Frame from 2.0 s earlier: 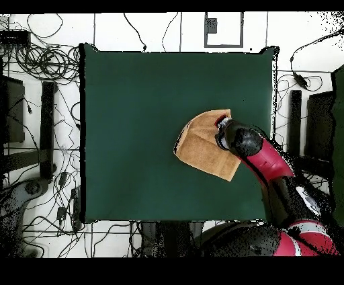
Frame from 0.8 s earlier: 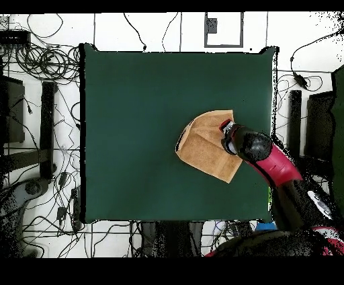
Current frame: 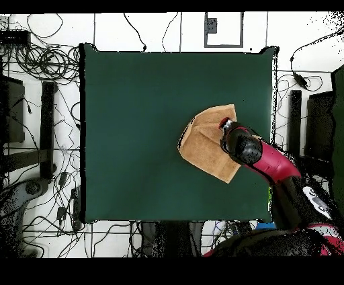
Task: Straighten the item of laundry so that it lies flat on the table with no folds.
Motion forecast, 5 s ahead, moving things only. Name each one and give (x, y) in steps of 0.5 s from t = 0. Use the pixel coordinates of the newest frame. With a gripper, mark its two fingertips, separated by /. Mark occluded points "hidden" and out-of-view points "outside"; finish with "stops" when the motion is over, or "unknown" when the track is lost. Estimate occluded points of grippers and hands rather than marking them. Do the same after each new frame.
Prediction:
tan towel: (216, 142) (219, 138) (225, 133) (227, 132) stops
gripper: (232, 123)/(232, 123) (237, 117)/(237, 117) (248, 109)/(248, 109) (261, 105)/(261, 105) (269, 103)/(269, 103) (262, 102)/(262, 102) (246, 92)/(246, 92) (244, 97)/(244, 97) (241, 108)/(241, 108) (230, 108)/(236, 115) (227, 106)/(232, 113)

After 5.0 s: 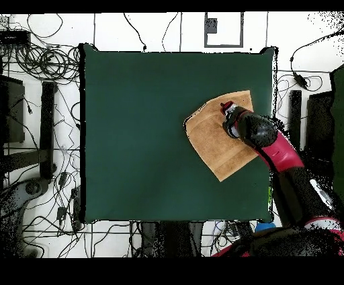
gripper: (226, 106)/(232, 113) (233, 103)/(238, 111) (235, 101)/(240, 108) (236, 96)/(241, 103) (236, 92)/(240, 99) (233, 89)/(237, 95) (228, 86)/(233, 93) (224, 85)/(229, 91) (223, 83)/(228, 89) (220, 82)/(226, 88) (215, 83)/(221, 89)

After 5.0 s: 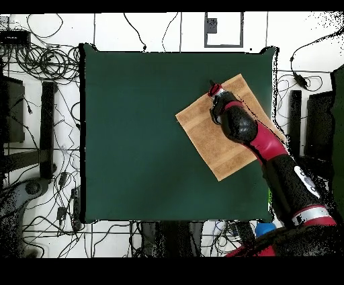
gripper: (215, 83)/(222, 88) (216, 89)/(224, 95) (229, 94)/(236, 102) (223, 104)/(229, 112) (202, 106)/(209, 114) (197, 110)/(204, 117) (200, 117)/(207, 124) (205, 121)/(205, 121) (205, 121)/(205, 121) (206, 118)/(206, 118) (204, 111)/(204, 111)

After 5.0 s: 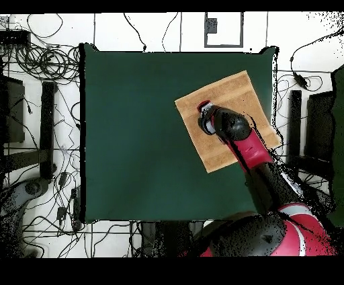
tan towel: (227, 122) (223, 117) (221, 115) stops
gripper: (204, 111)/(204, 111) (201, 102)/(201, 102) (198, 98)/(198, 98) (187, 95)/(187, 95) (179, 92)/(179, 92) (169, 97)/(169, 97) (175, 103)/(175, 103) (200, 108)/(200, 108) (238, 123)/(238, 123) (270, 139)/(270, 139) (270, 140)/(270, 140)

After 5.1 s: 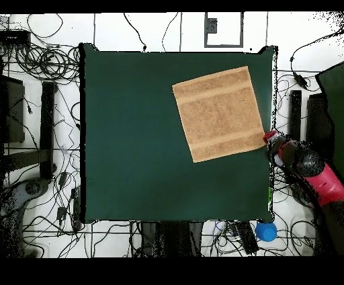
gripper: (270, 140)/(270, 140) (258, 132)/(258, 132) (253, 125)/(253, 125) (260, 120)/(260, 120) (265, 122)/(265, 122) (266, 123)/(266, 123) (269, 121)/(269, 121) (263, 117)/(263, 117) (249, 113)/(249, 113) (243, 108)/(243, 108) (243, 104)/(243, 104)

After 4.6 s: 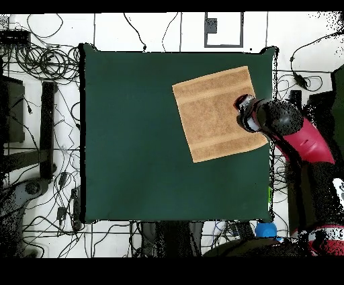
gripper: (243, 107)/(243, 107) (243, 104)/(243, 104) (237, 110)/(237, 110) (224, 112)/(224, 112) (217, 112)/(217, 112) (213, 112)/(213, 112) (210, 115)/(210, 115) stops

